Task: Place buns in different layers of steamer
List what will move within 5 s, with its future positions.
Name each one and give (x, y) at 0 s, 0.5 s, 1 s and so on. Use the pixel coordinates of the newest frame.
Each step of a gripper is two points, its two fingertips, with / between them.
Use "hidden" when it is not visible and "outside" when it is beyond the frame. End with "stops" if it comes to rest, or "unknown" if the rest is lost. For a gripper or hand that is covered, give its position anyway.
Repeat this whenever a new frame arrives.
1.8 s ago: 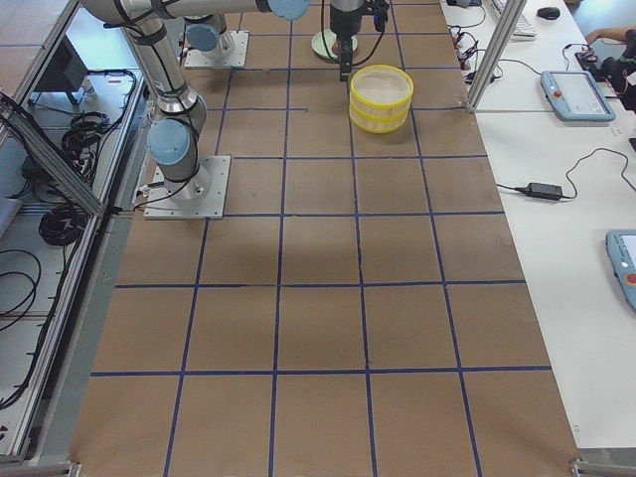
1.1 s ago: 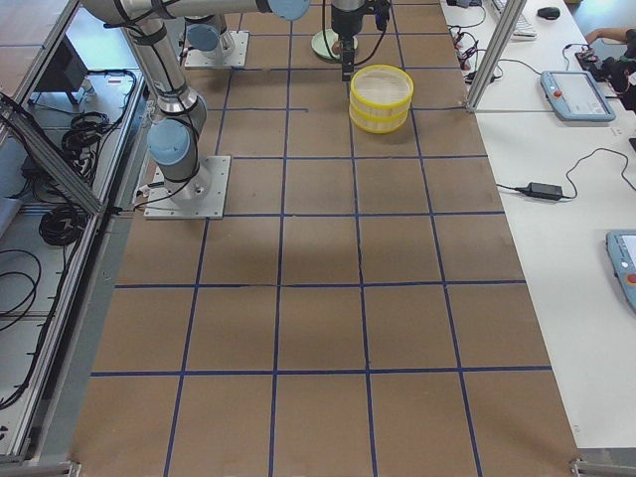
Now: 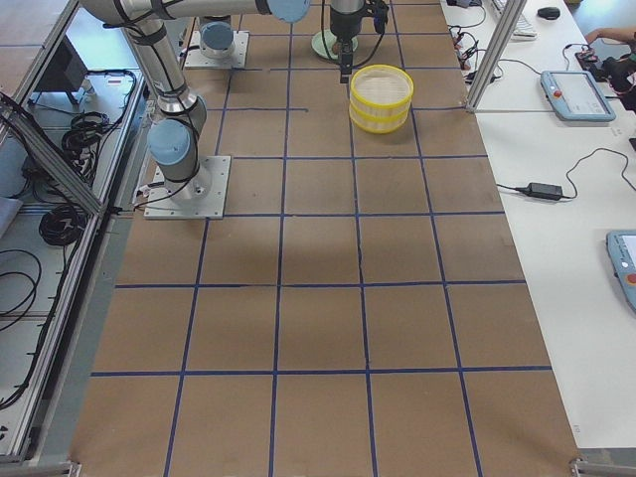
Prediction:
yellow steamer layer with white liner: (382, 91) (382, 91) (382, 91) (382, 91) (382, 91) (382, 91) (382, 91) (379, 91) (377, 92) (382, 108) (388, 123)
white bun: (330, 38) (330, 38) (330, 38) hidden hidden hidden (342, 3) (340, 2) (340, 2) (350, 12) (360, 23)
robot's left gripper: (339, 1)/(340, 11) (343, 19)/(345, 29) (338, 28)/(340, 37) (338, 33)/(339, 39) (341, 34)/(341, 35) (347, 19)/(347, 19) (340, 1)/(340, 1) outside/(337, 0) outside (350, 0)/(350, 1) (360, 21)/(360, 21)
robot's right gripper: (342, 61)/(344, 82) (341, 63)/(343, 84) (347, 62)/(348, 83) (369, 70)/(368, 88) (375, 86)/(373, 103) (378, 96)/(376, 111) (378, 103)/(376, 115) (373, 114)/(373, 115) (374, 103)/(374, 104) (385, 117)/(385, 119) (384, 143)/(383, 145)

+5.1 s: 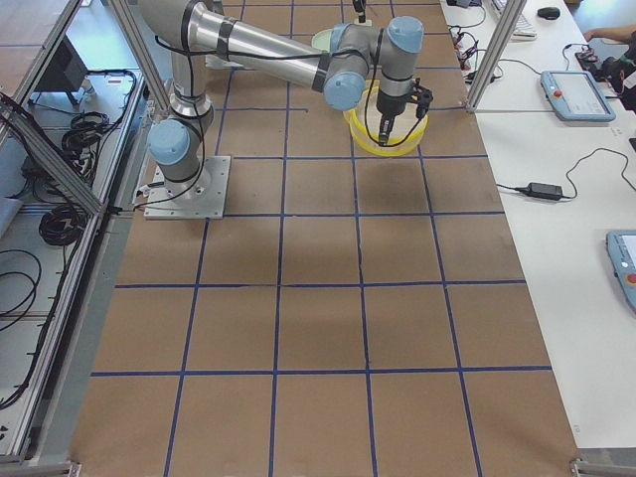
yellow steamer layer with white liner: (389, 125) (388, 126) (388, 126) (388, 123) (388, 112) (388, 101) (382, 96) (375, 91) stops
robot's left gripper: (361, 23)/(361, 24) (367, 35)/(367, 36) (371, 63)/(371, 64) (373, 77)/(372, 79) (374, 69)/(372, 76) (371, 7)/(370, 15) outside outside outside outside/(335, 11) (347, 21)/(343, 34)
robot's right gripper: (383, 143)/(383, 145) (382, 144)/(382, 146) (382, 145)/(381, 146) (383, 144)/(382, 146) (383, 132)/(383, 134) (378, 118)/(378, 119) (372, 108)/(371, 110) stops

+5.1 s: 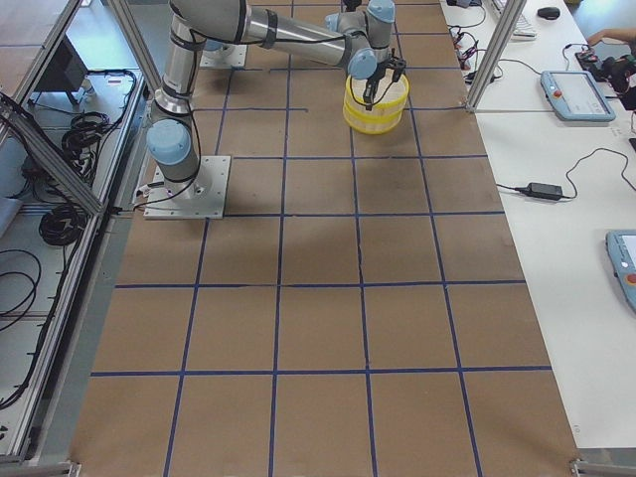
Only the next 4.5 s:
brown bun: hidden hidden hidden hidden hidden (373, 41) (379, 56) (384, 71) (390, 84) (390, 84)
robot's left gripper: (347, 23)/(343, 35) (347, 36)/(343, 48) (340, 43)/(339, 48) (347, 38)/(347, 39) (362, 19)/(362, 20) (378, 40)/(379, 41) (384, 72)/(385, 73) (379, 59)/(381, 65) (369, 15)/(367, 25) outside/(355, 4)
robot's right gripper: (369, 109)/(368, 110) (366, 108)/(366, 110) (368, 106)/(366, 112) (383, 91)/(377, 107) (356, 62)/(354, 82) (342, 61)/(344, 81) (348, 64)/(351, 83) stops

